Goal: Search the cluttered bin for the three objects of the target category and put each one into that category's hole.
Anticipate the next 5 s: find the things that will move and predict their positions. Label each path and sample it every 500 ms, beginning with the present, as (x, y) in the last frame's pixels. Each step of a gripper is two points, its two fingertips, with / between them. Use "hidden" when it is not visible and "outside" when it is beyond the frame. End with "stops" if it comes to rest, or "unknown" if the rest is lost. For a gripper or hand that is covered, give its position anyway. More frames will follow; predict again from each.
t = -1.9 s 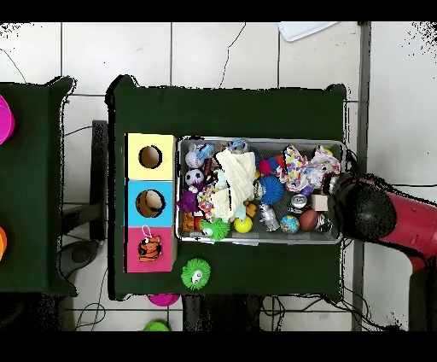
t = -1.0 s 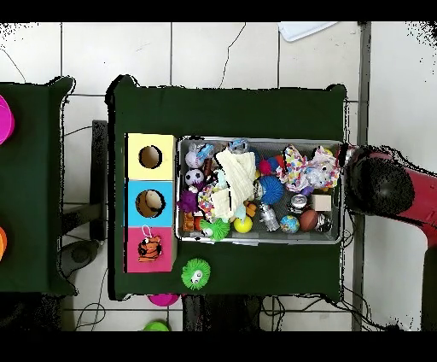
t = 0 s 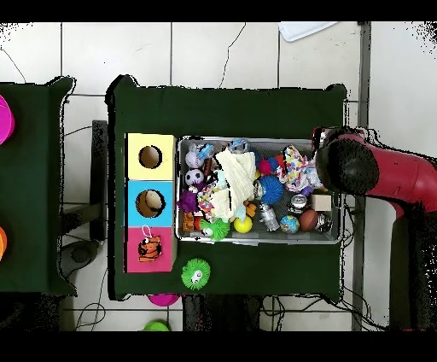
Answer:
polka-dot cloth: (307, 169) (307, 169) (307, 169) (307, 169) (307, 169) (307, 169) (307, 173) (306, 177) (305, 181) (299, 188) (290, 193)
gripper: (331, 129)/(347, 129) (321, 123)/(337, 123) (318, 117)/(334, 116) (321, 126)/(335, 126) (311, 135)/(325, 136) (306, 141)/(319, 143) (309, 170)/(323, 171) (313, 181)/(326, 181) (312, 185)/(325, 187) (299, 194)/(310, 200) (280, 200)/(289, 207)

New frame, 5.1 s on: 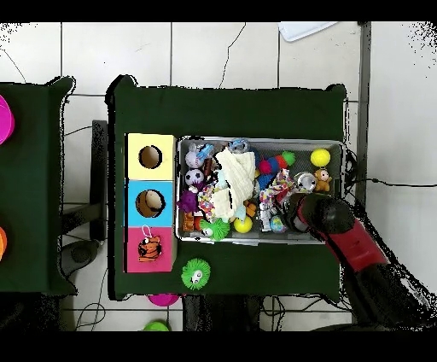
polka-dot cloth: (287, 194) (278, 194) (277, 190) (275, 189) (275, 190) stops
gripper: (275, 199)/(284, 207) (268, 200)/(277, 208) (259, 197)/(269, 204) (241, 198)/(253, 204) (251, 202)/(263, 208) (288, 189)/(302, 193) (315, 177)/(330, 181) (335, 163)/(351, 167) (338, 150)/(354, 153) (333, 145)/(348, 147) (333, 138)/(348, 140)

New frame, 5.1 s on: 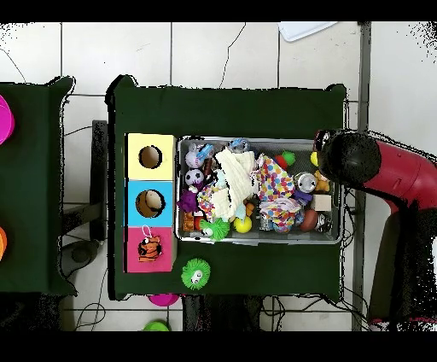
gripper: (333, 137)/(348, 139) (331, 133)/(346, 135) (323, 132)/(338, 134) (312, 129)/(326, 130) (308, 133)/(322, 134) (312, 139)/(325, 140) (316, 143)/(330, 145) (316, 150)/(329, 151) (315, 163)/(328, 165) (311, 174)/(324, 175) (310, 180)/(322, 182)

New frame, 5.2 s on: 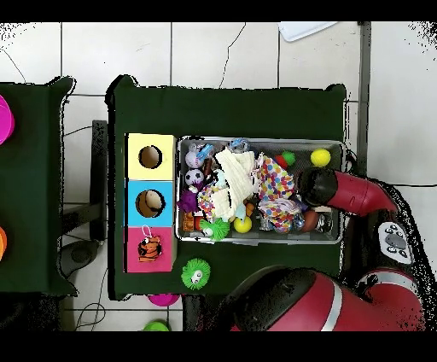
tan plush monkey: hidden hidden hidden hidden hidden hidden hidden hidden hidden (334, 202) (306, 201)
gripper: (312, 180)/(324, 181) (315, 178)/(328, 179) (316, 178)/(328, 178) (317, 177)/(330, 176) (322, 173)/(334, 172) (329, 168)/(338, 167) (338, 165)/(338, 165) (347, 174)/(347, 174) (365, 192)/(365, 192) (351, 197)/(351, 197) (321, 195)/(321, 195)

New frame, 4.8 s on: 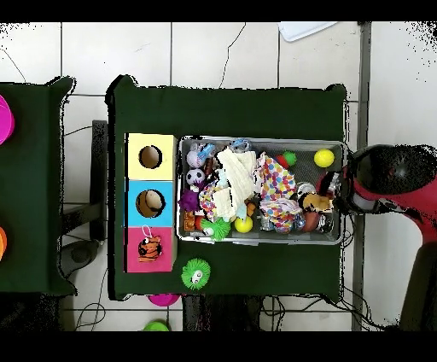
tan plush monkey: (317, 201) (289, 199) (271, 206) (249, 216) (233, 223) (219, 230) (199, 237) (176, 245) (169, 238) (165, 237) (153, 245)
gripper: (333, 196)/(333, 196) (304, 193)/(304, 193) (288, 198)/(288, 198) (263, 210)/(263, 210) (248, 218)/(248, 218) (235, 223)/(235, 223) (216, 233)/(216, 233) (192, 242)/(192, 242) (187, 233)/(187, 233) (186, 232)/(186, 232) (172, 239)/(172, 239)

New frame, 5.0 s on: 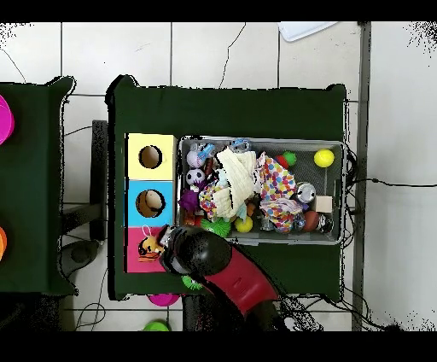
tan plush monkey: (153, 245) (144, 248) (140, 251) (139, 253) (142, 251) (141, 252) (143, 250) (145, 249) (144, 250) (143, 252) (147, 249)
gripper: (172, 239)/(172, 239) (164, 241)/(164, 241) (160, 245)/(160, 245) (156, 248)/(156, 248) (160, 245)/(160, 245) (159, 246)/(159, 246) (158, 246)/(158, 246) (155, 244)/(157, 244) (156, 245)/(158, 245) (158, 248)/(160, 249) (168, 253)/(168, 253)

